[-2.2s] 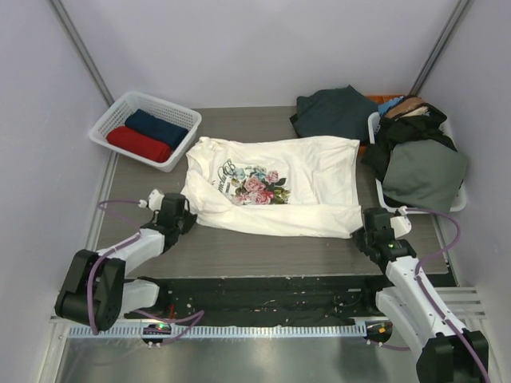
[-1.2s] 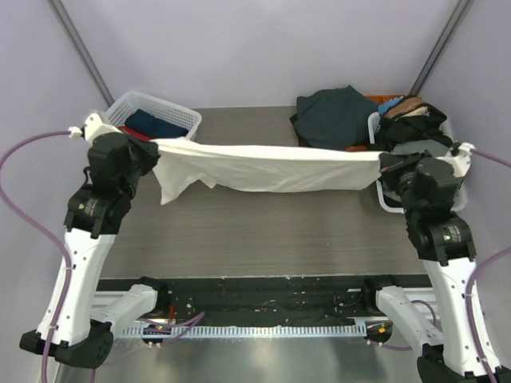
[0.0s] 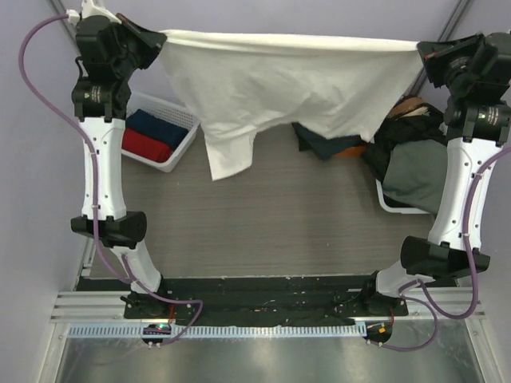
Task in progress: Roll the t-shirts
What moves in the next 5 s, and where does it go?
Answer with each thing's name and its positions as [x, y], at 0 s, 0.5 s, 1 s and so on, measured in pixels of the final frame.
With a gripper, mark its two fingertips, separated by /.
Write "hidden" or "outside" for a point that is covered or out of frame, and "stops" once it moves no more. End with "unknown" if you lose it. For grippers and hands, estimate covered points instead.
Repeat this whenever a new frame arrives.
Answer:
white t-shirt with floral print: [283, 86] [281, 120] [266, 183] [263, 195] [262, 201] stops
robot's left gripper: [163, 35]/[163, 35] [186, 128]/[186, 128] [185, 203]/[185, 202] [176, 230]/[176, 230] [167, 250]/[176, 236] [171, 221]/[183, 210] [178, 202]/[191, 194] [176, 201]/[186, 195] [177, 203]/[186, 196] [181, 205]/[182, 204] [171, 204]/[172, 204]
robot's right gripper: [423, 46]/[423, 46] [381, 140]/[381, 140] [362, 216]/[362, 216] [357, 247]/[357, 247] [356, 247]/[364, 262] [349, 217]/[355, 225] [287, 210]/[295, 213] [233, 198]/[241, 200] [223, 205]/[232, 206] [225, 209]/[225, 209] [226, 203]/[226, 203]

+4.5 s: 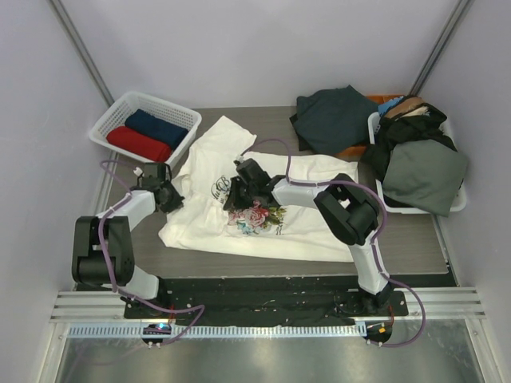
robot's left gripper: [181, 205]/[181, 205] [171, 203]/[171, 203] [170, 197]/[170, 197] [171, 195]/[171, 194] [169, 191]/[169, 191] [170, 188]/[170, 187] [168, 188]/[176, 181] [173, 196]/[178, 192] [180, 210]/[184, 206] [178, 209]/[182, 205] [156, 204]/[166, 195]
robot's right gripper: [225, 209]/[225, 209] [226, 203]/[226, 203] [226, 196]/[226, 196] [227, 195]/[227, 195] [227, 194]/[227, 194] [227, 187]/[227, 187] [225, 187]/[235, 188] [214, 189]/[214, 189] [201, 195]/[201, 195] [205, 185]/[205, 185] [227, 199]/[229, 199]

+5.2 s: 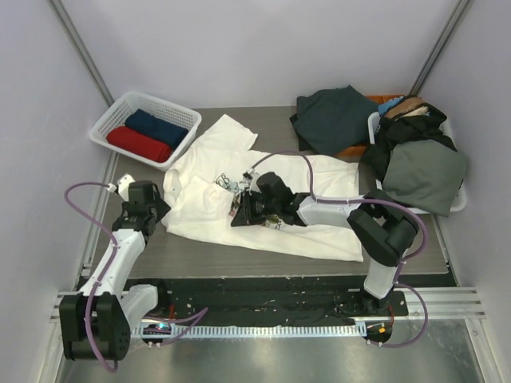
robot's left gripper: [154, 214]/[164, 205] [160, 201]/[169, 193] [162, 205]/[169, 199] [154, 204]/[155, 203] [141, 203]/[151, 197] [159, 207]/[167, 199] [169, 211]/[178, 202] [165, 222]/[175, 213] [153, 226]/[162, 217] [140, 226]/[151, 214] [172, 200]/[189, 189]
robot's right gripper: [232, 224]/[234, 223] [240, 234]/[240, 234] [238, 236]/[238, 236] [239, 235]/[239, 235] [239, 234]/[239, 234] [239, 234]/[239, 234] [239, 234]/[239, 234] [239, 235]/[239, 235] [239, 235]/[239, 235] [239, 235]/[239, 235] [242, 231]/[248, 230]

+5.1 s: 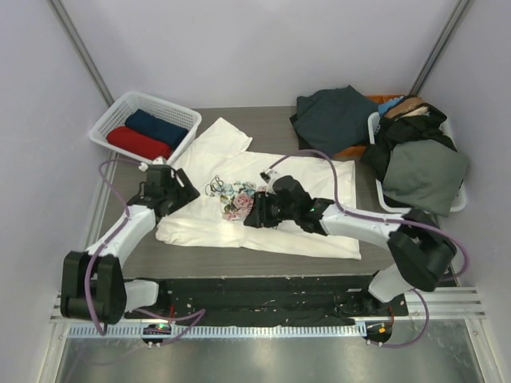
robot's left gripper: [182, 203]/[198, 193] [192, 204]/[207, 195] [190, 204]/[205, 194] [189, 204]/[204, 195] [188, 204]/[203, 195] [188, 203]/[203, 194] [187, 202]/[204, 194] [188, 197]/[204, 188] [192, 209]/[192, 209] [197, 225]/[197, 225] [194, 232]/[194, 232]
robot's right gripper: [245, 222]/[252, 221] [329, 210]/[342, 215] [342, 227]/[354, 232] [347, 227]/[348, 228] [355, 222]/[355, 222] [361, 219]/[364, 221] [353, 213]/[368, 222] [314, 214]/[314, 214] [305, 236]/[305, 236] [312, 237]/[312, 237] [314, 246]/[314, 246]

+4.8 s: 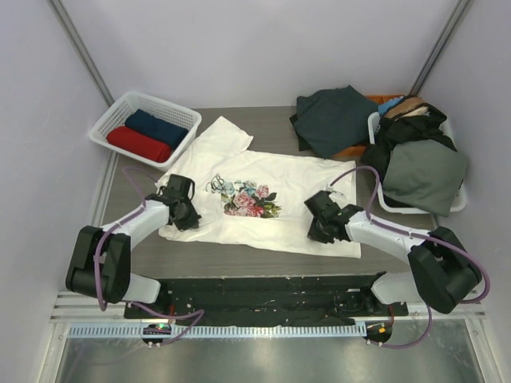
robot's left gripper: [196, 226]/[197, 226] [189, 239]/[191, 238] [187, 190]/[206, 180] [209, 142]/[231, 135] [213, 123]/[236, 120] [216, 134]/[236, 130] [222, 132]/[227, 132] [225, 135]/[225, 135] [226, 128]/[226, 128] [225, 125]/[225, 125] [223, 121]/[223, 121]
robot's right gripper: [313, 238]/[313, 238] [323, 249]/[323, 249] [339, 195]/[339, 195] [336, 175]/[337, 175] [332, 176]/[333, 176] [333, 174]/[334, 174] [337, 179]/[340, 179] [340, 178]/[348, 181] [340, 171]/[351, 175] [347, 168]/[358, 171] [352, 171]/[355, 172]

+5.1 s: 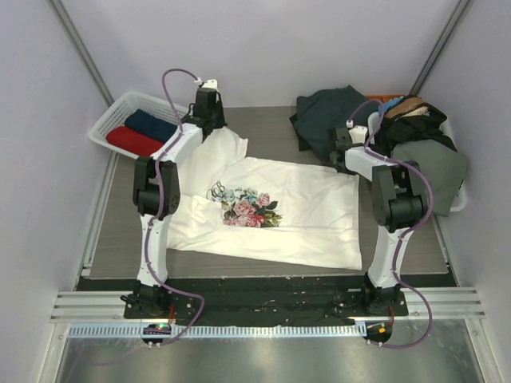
white t-shirt with floral print: [255, 206] [255, 206] [256, 207] [256, 209] [257, 211] [257, 213] [258, 214] [259, 216] [259, 218] stops
robot's left gripper: [222, 120]/[222, 120] [220, 121]/[220, 121] [218, 135]/[218, 135] [207, 142]/[207, 142] [206, 149]/[206, 149] [199, 154]/[199, 154] [193, 152]/[193, 152] [187, 161]/[187, 161] [184, 173]/[184, 173] [181, 185]/[181, 185] [181, 198]/[181, 198]
robot's right gripper: [352, 171]/[354, 171] [353, 172]/[353, 172] [352, 178]/[352, 178] [354, 182]/[354, 182] [357, 184]/[357, 184] [358, 184]/[358, 184] [358, 186]/[358, 186] [359, 188]/[359, 188] [359, 193]/[359, 193] [359, 200]/[359, 200] [357, 209]/[357, 209]

